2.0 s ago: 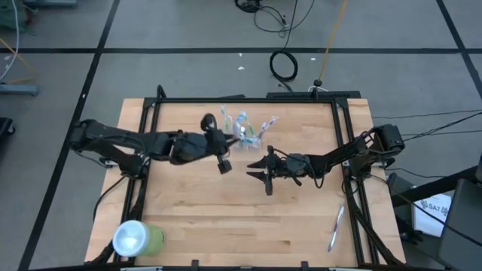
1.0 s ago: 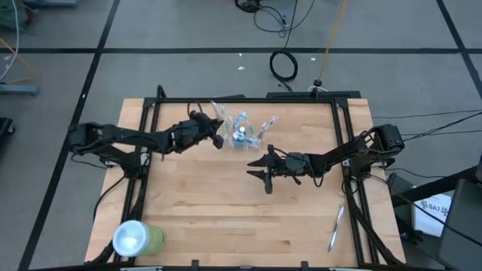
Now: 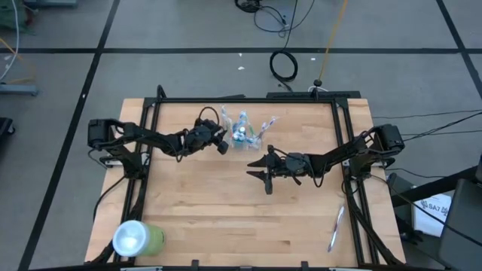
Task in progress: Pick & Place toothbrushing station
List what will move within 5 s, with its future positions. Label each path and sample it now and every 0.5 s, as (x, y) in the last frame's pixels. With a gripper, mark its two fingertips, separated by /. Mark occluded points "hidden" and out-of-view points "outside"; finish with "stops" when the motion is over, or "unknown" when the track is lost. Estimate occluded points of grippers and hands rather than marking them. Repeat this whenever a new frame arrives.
robot's left gripper: (224, 127)/(227, 131) (223, 122)/(228, 127) (224, 116)/(229, 121) (228, 122)/(228, 122) (225, 124)/(225, 124) (220, 124)/(225, 130) (218, 126)/(222, 132) (218, 126)/(223, 132) stops
robot's right gripper: (247, 171)/(247, 165) (247, 171)/(247, 166) (247, 170)/(247, 165) (247, 171)/(248, 165) (247, 171)/(248, 165) (248, 171)/(249, 165) (266, 181)/(267, 175) (289, 217)/(291, 213) (328, 235)/(332, 234) (337, 223)/(343, 223) (335, 221)/(342, 220)

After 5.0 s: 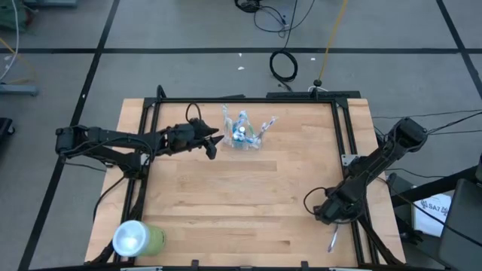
wrapped pale purple toothbrush: (336, 229) (334, 229) (327, 230) (302, 210) (275, 183) (257, 143) (258, 132) stops
robot's right gripper: (335, 221)/(342, 220) (333, 219)/(337, 218) (320, 219)/(320, 219) (299, 206)/(299, 206) (272, 183)/(272, 182) (260, 136)/(260, 136) (256, 131)/(256, 131) (258, 126)/(258, 126) (259, 126)/(259, 126) (262, 141)/(262, 141) (264, 143)/(265, 142)

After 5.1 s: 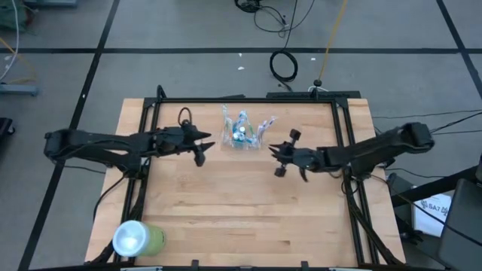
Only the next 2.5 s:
robot's left gripper: (213, 135)/(217, 142) (195, 132)/(198, 141) (191, 140)/(193, 150) (190, 149)/(190, 159) stops
robot's right gripper: (268, 146)/(269, 144) (292, 159)/(292, 159) (303, 167)/(303, 167) stops

